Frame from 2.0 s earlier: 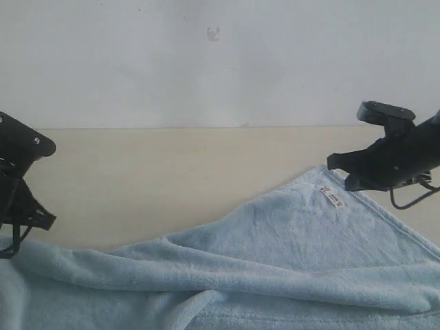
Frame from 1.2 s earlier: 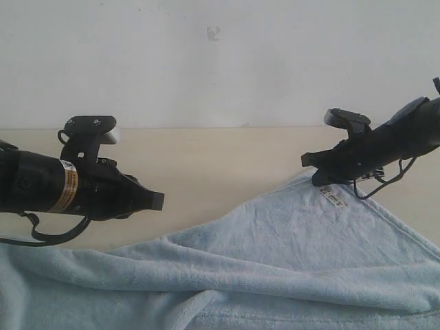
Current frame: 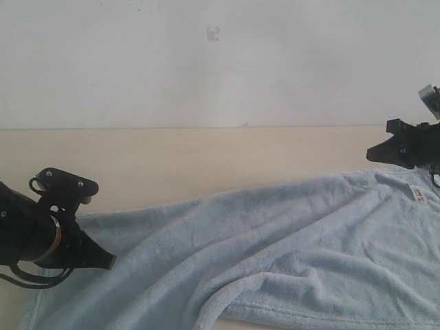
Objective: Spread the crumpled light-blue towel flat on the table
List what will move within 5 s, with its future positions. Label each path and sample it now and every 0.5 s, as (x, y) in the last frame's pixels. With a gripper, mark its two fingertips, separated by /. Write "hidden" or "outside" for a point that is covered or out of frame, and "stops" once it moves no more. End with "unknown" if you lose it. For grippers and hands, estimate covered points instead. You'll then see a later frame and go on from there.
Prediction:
light-blue towel: (257, 261) (256, 260) (250, 260) (250, 260) (250, 260) (250, 261) (248, 265) stops
robot's left gripper: (77, 251)/(79, 251) (54, 267)/(57, 268) (102, 232)/(105, 233) outside outside outside outside (36, 311)/(39, 311) (35, 184)/(38, 184) (95, 174)/(98, 174) outside
robot's right gripper: (367, 157)/(367, 157) (404, 201)/(404, 201) outside outside outside outside outside outside (402, 240)/(402, 240) outside outside

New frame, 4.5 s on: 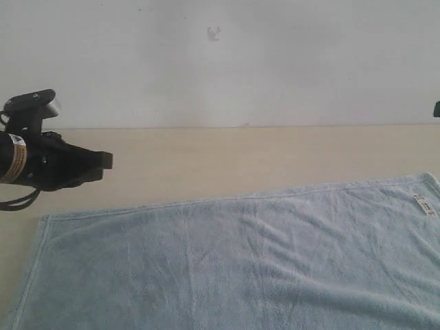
light-blue towel: (246, 267) (246, 267) (246, 267) (245, 262) (242, 251) (248, 242) (248, 242) (245, 239) (242, 230) stops
robot's left gripper: (95, 174)/(98, 174) outside (48, 227)/(51, 227) (61, 222)/(63, 222) (71, 188)/(73, 189) (67, 158)/(69, 158) (95, 171)/(97, 171) (105, 183)/(107, 183) (99, 155)/(101, 155) (28, 127)/(30, 127) outside
robot's right gripper: outside outside outside (432, 200)/(433, 200) (429, 189)/(429, 189) (424, 168)/(424, 168) (424, 166)/(424, 166) (422, 178)/(422, 178) (421, 149)/(421, 149) outside outside

